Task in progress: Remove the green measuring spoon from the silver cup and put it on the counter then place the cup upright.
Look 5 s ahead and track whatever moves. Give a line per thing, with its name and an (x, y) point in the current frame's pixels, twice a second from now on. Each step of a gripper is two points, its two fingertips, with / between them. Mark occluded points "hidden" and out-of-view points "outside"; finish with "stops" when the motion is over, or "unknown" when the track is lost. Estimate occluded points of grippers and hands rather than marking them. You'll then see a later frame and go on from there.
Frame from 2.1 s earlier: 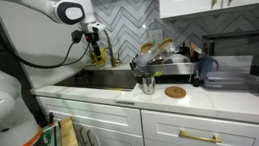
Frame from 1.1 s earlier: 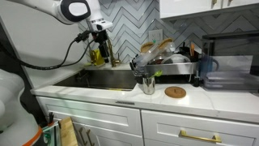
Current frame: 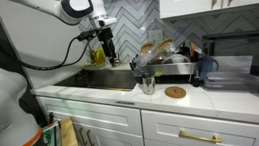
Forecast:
gripper: (113, 63)/(115, 58) (113, 63)/(115, 58) (113, 63)/(115, 58) (117, 69)/(121, 64) (131, 79)/(134, 74) (133, 80)/(137, 74) (148, 77)/(147, 70) (162, 75)/(158, 68) (163, 72)/(158, 64) (161, 75)/(156, 68) (161, 76)/(156, 69)

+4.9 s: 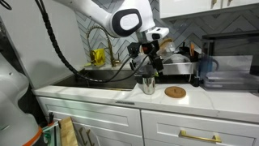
green measuring spoon: (155, 77) hidden hidden hidden hidden hidden (151, 76) (148, 78) stops
gripper: (161, 76)/(156, 69) (161, 77)/(155, 71) (159, 79)/(155, 73) (160, 79)/(156, 74) (160, 79)/(157, 74) (160, 78)/(157, 74) (160, 78)/(158, 74) (161, 76)/(159, 74) (162, 73)/(158, 68) (154, 66)/(147, 61) (150, 66)/(140, 61)

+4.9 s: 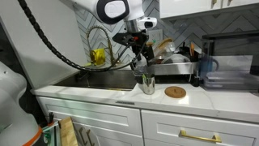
gripper: (150, 66)/(140, 61) (150, 65)/(137, 62) (147, 70)/(132, 68) (148, 73)/(133, 72) (150, 74)/(140, 74) (154, 73)/(145, 74) (154, 72)/(145, 73) (153, 72)/(144, 72) (151, 72)/(142, 73) (149, 74)/(142, 74) (148, 75)/(142, 76)

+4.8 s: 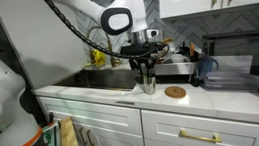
green measuring spoon: (148, 80) (148, 80) (148, 80) (149, 80) (149, 80) (149, 80) (149, 80) (154, 80) (158, 79) (159, 78) (162, 73)
silver cup: (150, 84) (150, 84) (150, 84) (151, 84) (151, 84) (151, 84) (151, 84) (166, 87) (179, 90) stops
round wooden lid: (175, 92) (175, 92) (175, 92) (175, 92) (175, 92) (175, 92) (175, 92) (188, 92) (198, 92) stops
gripper: (149, 75)/(142, 75) (148, 76)/(143, 76) (149, 76)/(143, 76) (150, 75)/(144, 75) (150, 74)/(144, 74) (149, 75)/(143, 75) (148, 76)/(145, 76) (147, 76)/(146, 76) (147, 76)/(147, 76) (149, 75)/(149, 75) (151, 70)/(150, 70)

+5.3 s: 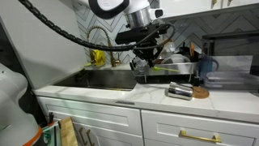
green measuring spoon: (164, 69) (170, 76) (196, 82) (227, 88) (232, 92) (225, 96) (222, 98) stops
gripper: (152, 67)/(152, 67) (155, 70)/(154, 70) (184, 91)/(183, 91) (210, 89)/(208, 89) (217, 88)/(216, 88) (211, 90)/(210, 90) (218, 88)/(206, 88) (210, 71)/(186, 71) (190, 66)/(168, 64) (191, 65)/(170, 64) (186, 68)/(166, 66)

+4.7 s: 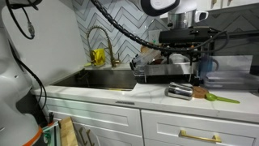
gripper: (190, 65)/(169, 64) (184, 70)/(165, 68) (180, 72)/(161, 70) (180, 75)/(161, 74) (179, 74)/(161, 74) (178, 76)/(161, 76) (179, 75)/(162, 76) (187, 79)/(169, 80) (189, 83)/(170, 83) (191, 85)/(171, 86) (193, 84)/(173, 86)

